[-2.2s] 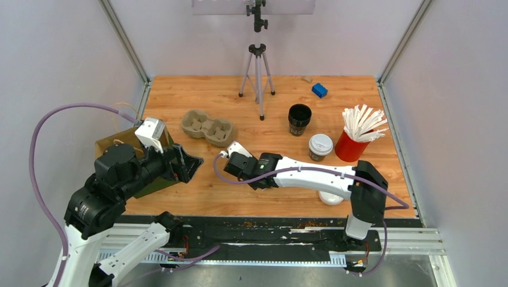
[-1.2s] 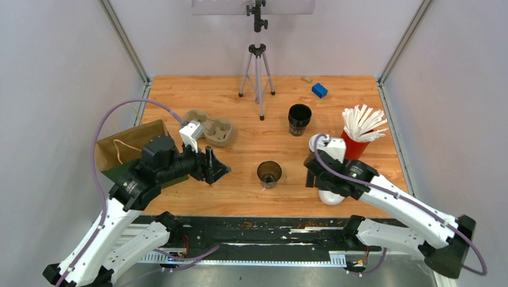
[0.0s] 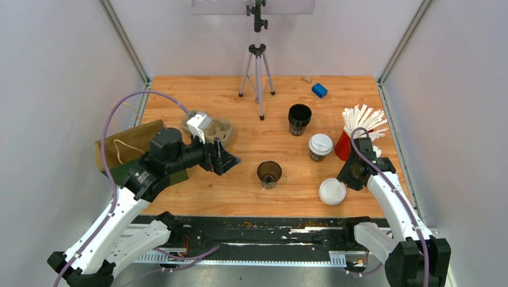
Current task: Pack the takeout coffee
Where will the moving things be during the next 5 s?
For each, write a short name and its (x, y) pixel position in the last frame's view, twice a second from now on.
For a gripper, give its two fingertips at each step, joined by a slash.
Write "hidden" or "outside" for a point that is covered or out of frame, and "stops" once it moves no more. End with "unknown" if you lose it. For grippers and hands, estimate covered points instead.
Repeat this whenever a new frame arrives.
white plastic cup lid: (333, 191) (331, 192) (331, 192) (330, 192) (330, 192) (330, 192) (332, 192) (333, 191) (332, 183) (301, 163) (281, 152)
robot's left gripper: (224, 151)/(240, 159) (222, 150)/(238, 159) (222, 150)/(238, 160) (222, 150)/(237, 160) (222, 151)/(237, 160) (222, 151)/(237, 160) (222, 151)/(237, 160) (222, 152)/(238, 160) (223, 152)/(239, 159) (243, 149)/(253, 168) (265, 145)/(270, 171)
robot's right gripper: (341, 181)/(348, 185) (339, 184)/(345, 187) (338, 185)/(344, 188) (329, 180)/(337, 183) (316, 185)/(324, 187) (318, 186)/(322, 187) (321, 187)/(322, 187) (326, 184)/(327, 184) (326, 173)/(326, 173) (298, 157)/(299, 158) (282, 149)/(283, 149)

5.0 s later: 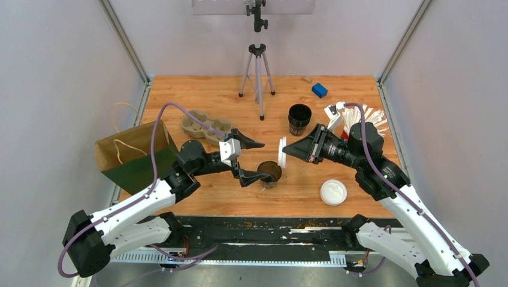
white plastic cup lid: (282, 152) (275, 156) (272, 156) (269, 150) (266, 147) (269, 162) (269, 170) stops
robot's left gripper: (264, 146)/(270, 172) (270, 143)/(274, 171) (271, 144)/(274, 171) (271, 145)/(274, 169) (258, 131)/(268, 150) (259, 152)/(273, 165) (263, 162)/(276, 176) (265, 162)/(279, 176) stops
robot's right gripper: (283, 149)/(283, 149) (275, 152)/(276, 152) (274, 154)/(274, 154) (273, 154)/(275, 154) (286, 155)/(304, 159) (303, 159)/(325, 162) (310, 159)/(333, 162) stops

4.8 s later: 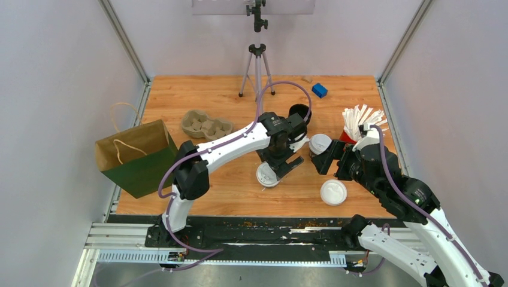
robot's left gripper: (264, 162)/(279, 179) (267, 150)/(282, 166) (239, 148)/(256, 155) (247, 169)/(257, 173) (256, 171)/(261, 173) (256, 170)/(262, 173) (258, 171)/(262, 173) (259, 169)/(263, 171) (259, 167)/(263, 169) (259, 167)/(264, 169) (260, 161)/(266, 164)
robot's right gripper: (313, 159)/(337, 162) (311, 160)/(335, 162) (287, 166)/(307, 165) (278, 169)/(286, 166) (278, 168)/(284, 166) (279, 167)/(285, 165) (277, 166)/(287, 163) (277, 166)/(282, 165) (278, 166)/(284, 165) (275, 165)/(286, 161) (275, 161)/(282, 159)

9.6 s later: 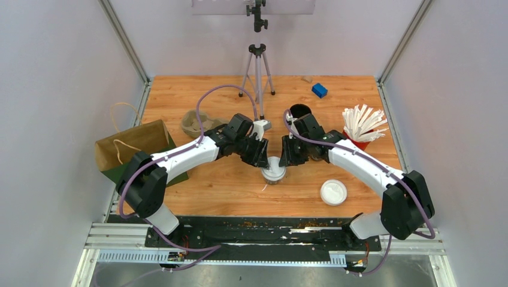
robot's left gripper: (262, 165)/(268, 167) (262, 166)/(268, 168) (261, 170)/(268, 172) (262, 175)/(269, 175) (261, 172)/(268, 173) (258, 166)/(266, 167) (260, 165)/(268, 166) (257, 171)/(264, 172) stops
robot's right gripper: (280, 166)/(284, 165) (279, 165)/(283, 165) (276, 165)/(281, 164) (274, 164)/(279, 162) (274, 160)/(284, 158) (280, 168)/(287, 169) (271, 162)/(275, 162) (268, 169)/(270, 169) stops

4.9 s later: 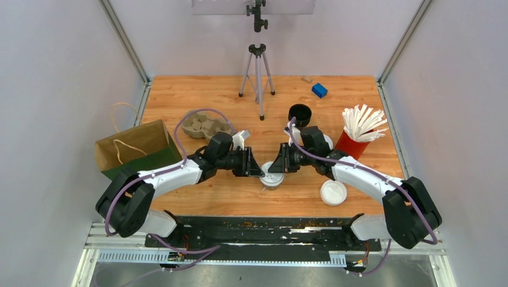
robot's left gripper: (259, 174)/(263, 174) (261, 177)/(265, 175) (256, 172)/(263, 171) (256, 160)/(263, 160) (260, 162)/(266, 163) (262, 166)/(265, 166) (262, 172)/(266, 172) (262, 177)/(266, 176) (255, 179)/(261, 178) (258, 168)/(265, 168) (261, 170)/(267, 170)

